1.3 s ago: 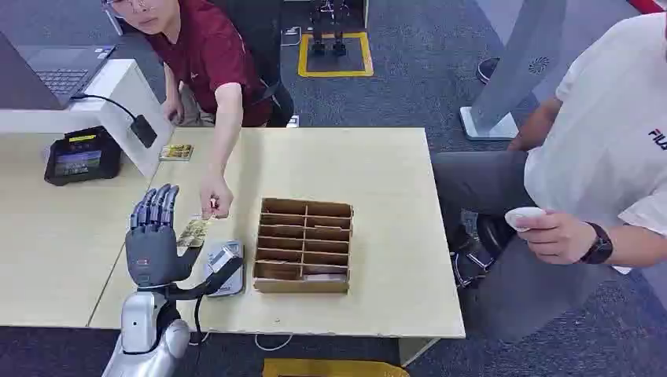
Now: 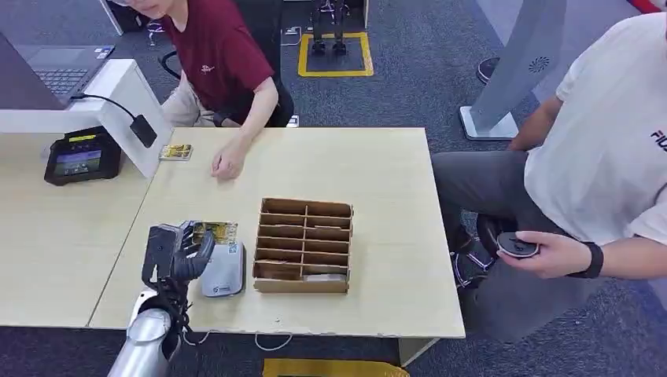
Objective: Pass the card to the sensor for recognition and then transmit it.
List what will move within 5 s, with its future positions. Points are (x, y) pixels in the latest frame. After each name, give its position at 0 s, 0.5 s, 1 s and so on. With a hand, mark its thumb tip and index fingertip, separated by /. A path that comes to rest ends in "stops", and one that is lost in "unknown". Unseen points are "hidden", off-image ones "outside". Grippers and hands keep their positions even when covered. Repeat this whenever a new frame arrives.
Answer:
yellow printed card: (214, 232) (212, 245) (209, 258) (207, 267) (212, 261) (183, 207) (143, 128) (155, 122) (175, 130) (177, 139) (178, 148)
round white device: (518, 246) (528, 259) (530, 268) (524, 263) (528, 216) (501, 181) (451, 173) (448, 173) (501, 182) (533, 176) (564, 170)
left robot hand: (210, 234)/(195, 223) (208, 246)/(194, 236) (206, 258)/(195, 248) (207, 266)/(198, 255) (209, 261)/(200, 250) (180, 210)/(169, 199) (142, 132)/(131, 122) (153, 127)/(146, 115) (188, 151)/(160, 98) (217, 219)/(209, 160) (247, 287)/(258, 223)
right hand of person in red: (215, 169)/(215, 176) (215, 167)/(214, 176) (214, 168)/(213, 177) (214, 170)/(212, 179) (214, 170)/(214, 180) (214, 169)/(215, 180) (206, 153)/(209, 172) (160, 101)/(167, 129) (182, 127)/(174, 135) (182, 133)/(179, 142) (182, 139)/(183, 148)
left hand of person in red: outside outside (158, 70)/(155, 78) (171, 69)/(164, 80) (161, 69)/(152, 77) (156, 73)/(148, 80) (160, 81)/(157, 88) outside outside outside (197, 121)/(192, 127)
right hand with wristwatch: (517, 235)/(498, 253) (527, 246)/(508, 265) (528, 254)/(511, 274) (520, 246)/(506, 268) (526, 198)/(509, 220) (504, 169)/(482, 182) (461, 170)/(434, 171) (459, 171)/(430, 171) (505, 180)/(476, 181) (538, 172)/(511, 174) (571, 165)/(546, 167)

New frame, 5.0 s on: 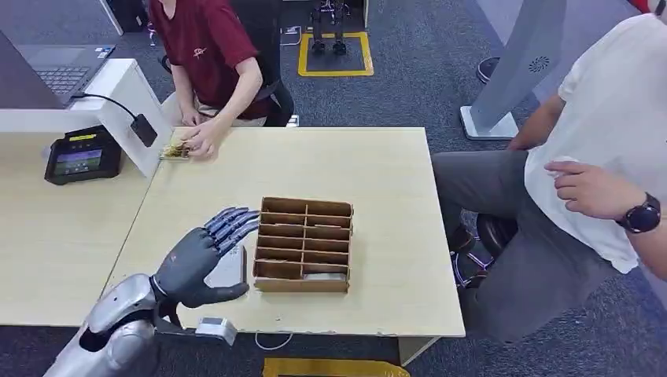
cardboard divider box: (303, 245) (303, 245) (303, 245) (303, 245) (303, 245) (300, 250) (292, 265) stops
brown printed card: hidden hidden hidden hidden hidden hidden hidden hidden (232, 243) (218, 220) (211, 121)
round white device: (564, 170) (551, 177) (553, 184) (552, 187) (551, 190) (551, 192) (551, 192) (574, 172) (623, 144) (525, 142) (476, 149)
left robot hand: (247, 287)/(258, 223) (269, 278)/(279, 221) (265, 286)/(278, 227) (266, 290)/(280, 240) (268, 293)/(281, 253) (268, 293)/(280, 265) (267, 287)/(274, 276) (268, 286)/(275, 277) (230, 235)/(237, 227) (214, 212)/(222, 206) (207, 111)/(214, 102)
right hand of person in red: (182, 139)/(183, 148) (176, 143)/(179, 155) (178, 145)/(178, 154) (206, 172)/(212, 176) (234, 200)/(246, 197) (250, 218)/(264, 215) (249, 220)/(260, 225) (250, 220)/(260, 225) (248, 220)/(257, 224) (215, 159)/(216, 166) (216, 121)/(210, 133)
right hand with wristwatch: (571, 165)/(546, 167) (561, 173)/(534, 175) (563, 181)/(537, 183) (562, 184)/(537, 187) (561, 187)/(537, 190) (561, 189)/(537, 192) (562, 190)/(538, 193) (583, 171)/(557, 172) (628, 145)/(599, 146) (535, 140)/(507, 145) (489, 144)/(461, 152)

